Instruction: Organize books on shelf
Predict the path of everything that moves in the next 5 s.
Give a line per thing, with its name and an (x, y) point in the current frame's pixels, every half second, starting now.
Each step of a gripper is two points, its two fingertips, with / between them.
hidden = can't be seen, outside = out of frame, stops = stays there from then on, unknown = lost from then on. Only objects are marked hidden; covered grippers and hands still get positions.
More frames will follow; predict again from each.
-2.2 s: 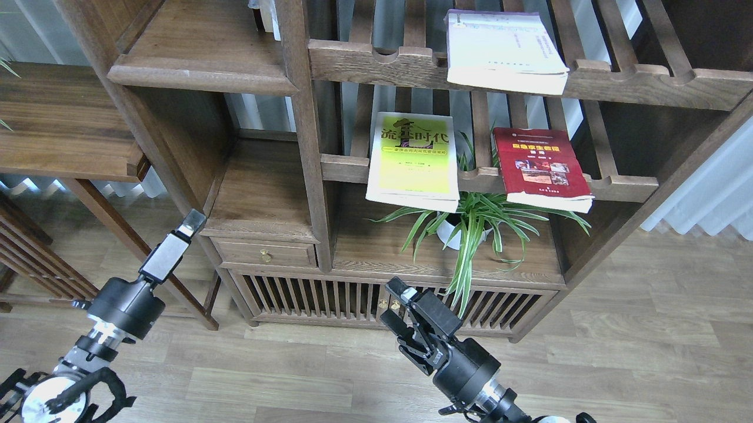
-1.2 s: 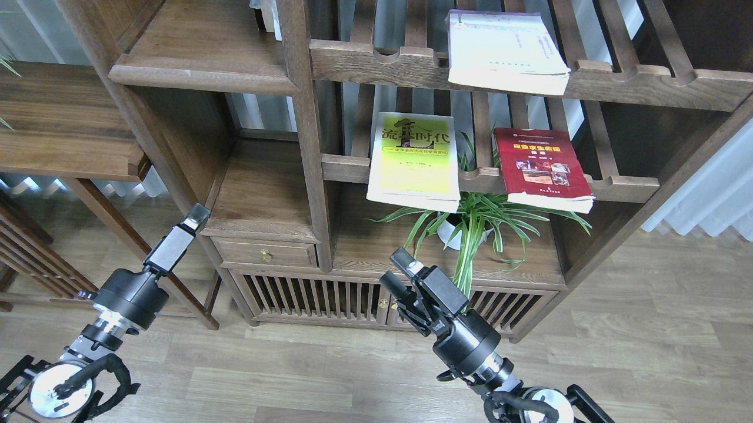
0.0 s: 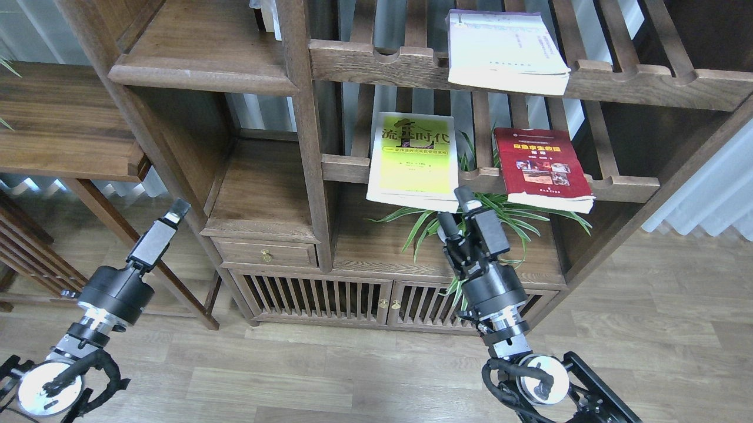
red book: (542, 169) (542, 169) (542, 169) (542, 169) (540, 168) (574, 181) (588, 224) (501, 276) (420, 300) (359, 321) (310, 340)
robot's left gripper: (159, 192)/(211, 225) (140, 187)/(195, 219) (141, 187)/(195, 219) (137, 184)/(192, 216) (131, 182)/(187, 213) (130, 182)/(186, 213) (132, 192)/(187, 222) (190, 247)/(232, 279) (195, 270)/(234, 303) (229, 296)/(261, 335) (267, 308)/(295, 341)
robot's right gripper: (481, 191)/(429, 205) (508, 233)/(461, 240) (536, 204)/(488, 204) (558, 194)/(512, 191) (564, 181)/(552, 179) (560, 162)/(557, 161) (677, 313)/(675, 312) (529, 327)/(526, 327) (426, 307)/(424, 308) (357, 315)/(355, 317) (332, 347)/(331, 348)

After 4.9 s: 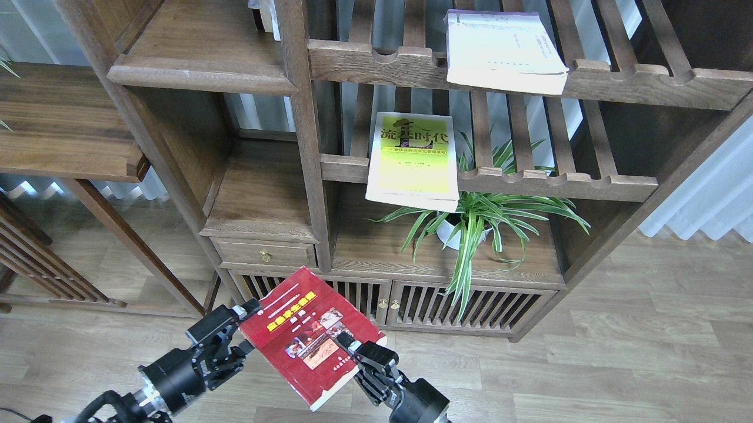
red book: (312, 337) (306, 350) (288, 345) (227, 318) (103, 214) (24, 82) (17, 9) hidden hidden hidden hidden
robot's left gripper: (258, 304)/(290, 340) (299, 333)/(304, 340) (314, 346)/(314, 346) (233, 310)/(233, 310) (71, 182)/(71, 182) outside outside outside outside outside outside
robot's right gripper: (337, 338)/(335, 340) (329, 358)/(327, 360) (336, 354)/(323, 367) (393, 320)/(355, 351) (399, 324)/(362, 354) (402, 328)/(365, 359) (402, 331)/(364, 362) (399, 332)/(362, 363) (399, 334)/(362, 365) (400, 335)/(362, 366) (406, 329)/(368, 358)

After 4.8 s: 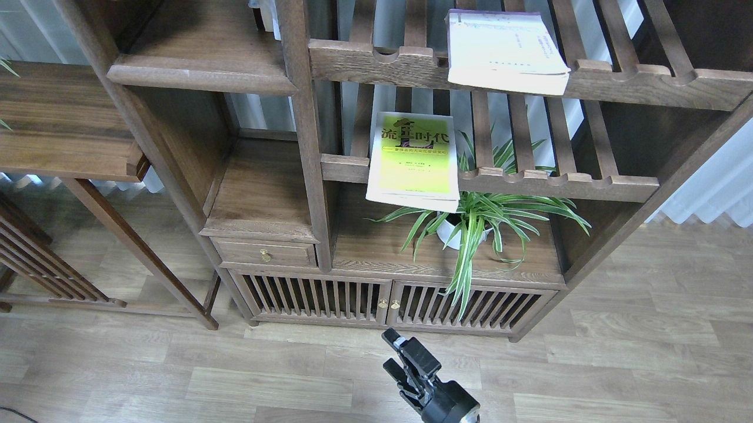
red book: hidden hidden hidden hidden hidden hidden (191, 2) (185, 4) (202, 12) (210, 16) (214, 19)
robot's right gripper: (405, 330)/(367, 359) (412, 326)/(373, 353) (412, 325)/(373, 352) (412, 326)/(373, 353) (409, 322)/(370, 350) (408, 320)/(368, 347) (407, 315)/(367, 342) (416, 305)/(375, 329) (421, 305)/(380, 328) (422, 306)/(381, 329) (418, 298)/(376, 321)

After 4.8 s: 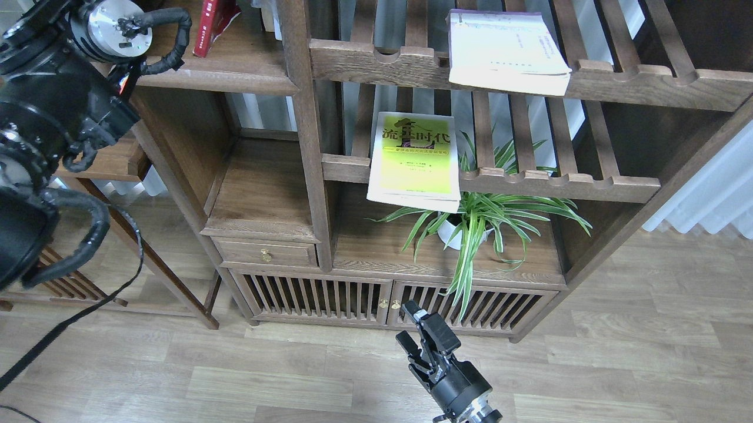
white and lavender book: (506, 52) (506, 52) (506, 52) (506, 52) (506, 52) (517, 49) (573, 34) (691, 111) (634, 249) (480, 283) (405, 292)
robot's left gripper: outside outside outside/(208, 42) (125, 112)/(176, 157) (109, 113)/(162, 157) (101, 105)/(156, 150) (96, 102)/(153, 147) (96, 114)/(152, 156) (149, 170)/(196, 207) (232, 269)/(269, 304) (306, 292)/(344, 324)
robot's right gripper: (422, 306)/(381, 329) (432, 269)/(387, 289) (482, 200)/(431, 217) (474, 140)/(420, 158) (468, 81)/(410, 99) (500, 54)/(461, 61) (512, 50)/(510, 50) outside (672, 292)/(669, 291) (502, 291)/(500, 291) (430, 297)/(427, 298)

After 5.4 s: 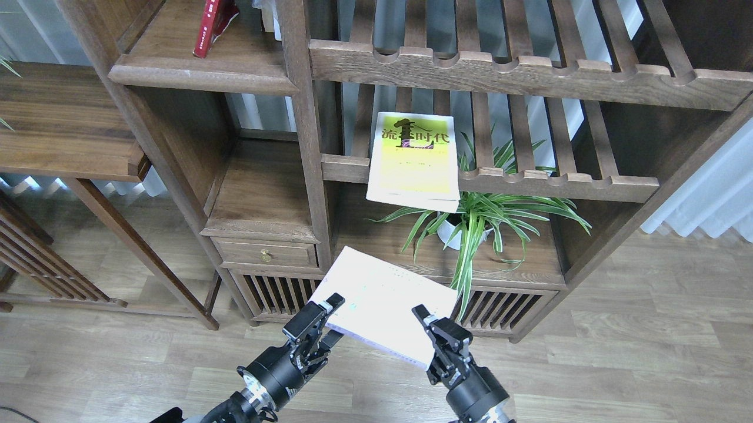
white and lavender book: (382, 307) (366, 335) (350, 340) (198, 271) (58, 74) (24, 4) (70, 2) (111, 1) hidden hidden hidden
robot's left gripper: (332, 300)/(369, 331) (359, 331)/(362, 334) (342, 327)/(344, 328) (214, 278)/(216, 280) outside outside outside outside outside outside outside
robot's right gripper: (412, 311)/(410, 312) (393, 341)/(391, 342) (437, 331)/(397, 360) (470, 326)/(431, 355) (467, 319)/(428, 348) (464, 320)/(425, 349) (465, 320)/(426, 349) (463, 319)/(423, 347) (457, 318)/(417, 345) (456, 314)/(416, 340) (453, 313)/(412, 339)

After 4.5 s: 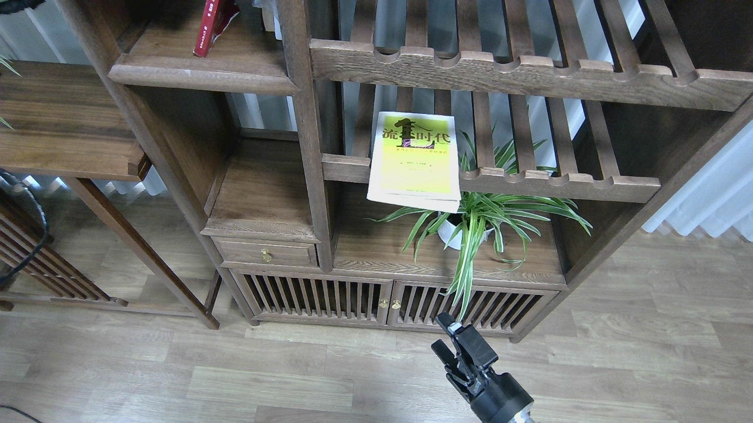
yellow-green book: (414, 161) (414, 161) (414, 161) (414, 161) (414, 161) (414, 161) (414, 161) (414, 161) (414, 161) (414, 161) (405, 175)
robot's left gripper: outside outside outside outside outside outside/(160, 46) outside/(40, 249) outside/(13, 272) outside/(14, 271) outside/(9, 263) outside/(3, 257)
robot's right gripper: (456, 314)/(415, 340) (453, 313)/(412, 339) (450, 310)/(409, 336) (451, 310)/(410, 336) (451, 308)/(409, 333) (430, 271)/(388, 299) (401, 249)/(361, 279) (407, 205)/(369, 234) (420, 182)/(384, 206) (420, 174)/(404, 182) (405, 177)/(402, 178)

